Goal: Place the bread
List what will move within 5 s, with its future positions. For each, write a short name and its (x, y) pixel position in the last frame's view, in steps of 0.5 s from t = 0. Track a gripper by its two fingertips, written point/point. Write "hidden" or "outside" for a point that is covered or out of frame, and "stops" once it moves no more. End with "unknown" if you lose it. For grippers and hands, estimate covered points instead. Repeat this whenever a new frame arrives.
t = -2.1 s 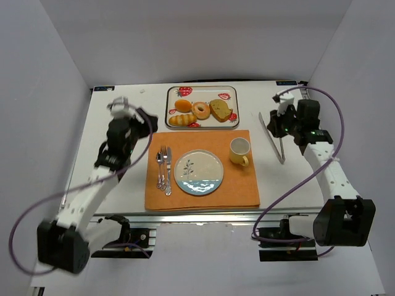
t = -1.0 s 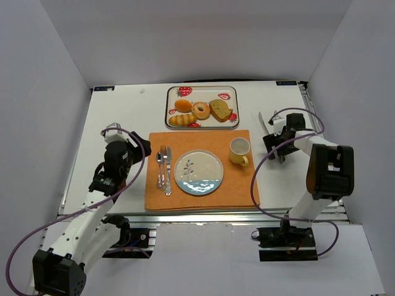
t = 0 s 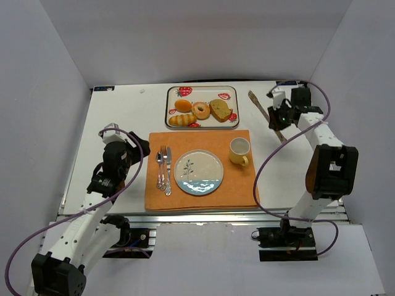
metal tongs: (267, 117) (231, 110) (226, 111) (221, 112) (221, 113) (220, 113) (218, 114) (217, 114) (220, 108) (215, 155) (220, 165)
bagel: (201, 110) (201, 110) (201, 110) (201, 110) (201, 110) (201, 110) (200, 110) (199, 109) (196, 99) (191, 153) (195, 167)
robot's right gripper: (270, 127)/(272, 126) (238, 117)/(240, 114) (230, 116)/(233, 112) (225, 118)/(227, 112) (226, 118)/(228, 110) (226, 118)/(227, 110) (227, 120)/(228, 114) (226, 118)/(227, 113) (225, 113)/(226, 108) (231, 157)/(230, 152) (233, 169)/(232, 160)

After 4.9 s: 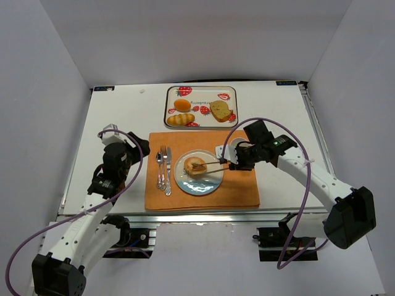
metal tongs: (220, 165) (219, 166) (216, 128) (215, 120) (212, 115) (212, 115) (211, 115) (215, 117) (221, 130) (226, 147) (230, 159)
striped bread roll: (181, 120) (181, 120) (181, 120) (181, 120) (181, 119) (181, 119) (180, 119) (184, 121) (187, 133) (191, 151) (195, 163)
robot's right gripper: (233, 168)/(232, 161) (232, 168)/(231, 158) (223, 134)/(224, 126) (224, 123)/(225, 116) (224, 118)/(225, 111) (222, 118)/(223, 110) (222, 116)/(222, 113) (228, 120)/(228, 116) (238, 139)/(238, 135) (244, 156)/(244, 152) (246, 163)/(246, 156)

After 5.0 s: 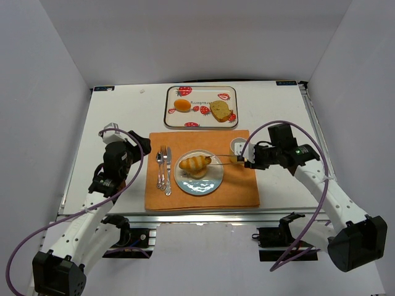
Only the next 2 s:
metal tongs: (230, 160) (239, 140) (247, 119) (265, 127) (276, 145)
robot's left gripper: (135, 146)/(148, 139) (135, 146)/(149, 139) (139, 144)/(147, 140) (148, 145)/(159, 140) (153, 148)/(164, 144)
robot's right gripper: (246, 163)/(246, 156) (248, 165)/(248, 156) (249, 136)/(250, 134) (276, 140)/(278, 140) (272, 152)/(289, 151)

